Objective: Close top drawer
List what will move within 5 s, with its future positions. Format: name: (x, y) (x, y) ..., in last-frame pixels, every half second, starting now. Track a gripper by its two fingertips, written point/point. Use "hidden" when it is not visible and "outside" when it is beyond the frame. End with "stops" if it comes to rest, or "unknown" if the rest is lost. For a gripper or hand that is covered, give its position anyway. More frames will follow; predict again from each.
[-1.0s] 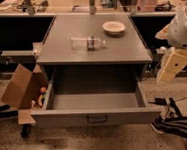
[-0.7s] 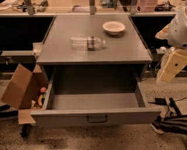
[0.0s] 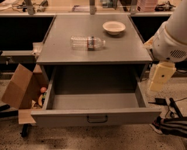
gray drawer with metal handle: (96, 95) (96, 95) (96, 95) (96, 95) (96, 95) (95, 94) (95, 92) (95, 90) (95, 85) stops
white robot gripper with yellow fingers: (144, 45)/(152, 93) (134, 72)/(142, 111) (130, 105)/(133, 124) (128, 124)/(129, 127) (125, 125)/(126, 127) (123, 123)/(124, 125) (123, 122)/(124, 125) (124, 117)/(125, 131) (126, 105)/(128, 143) (123, 106)/(125, 126) (122, 107)/(123, 109)

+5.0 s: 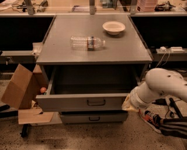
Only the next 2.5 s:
gray drawer with metal handle: (95, 85) (95, 83) (94, 82) (94, 78) (94, 75) (94, 73)
white robot gripper with yellow fingers: (122, 107)/(123, 109) (123, 103)/(123, 106) (123, 101)/(124, 103) (124, 95)/(126, 109) (124, 89)/(128, 115) (124, 85)/(129, 118)

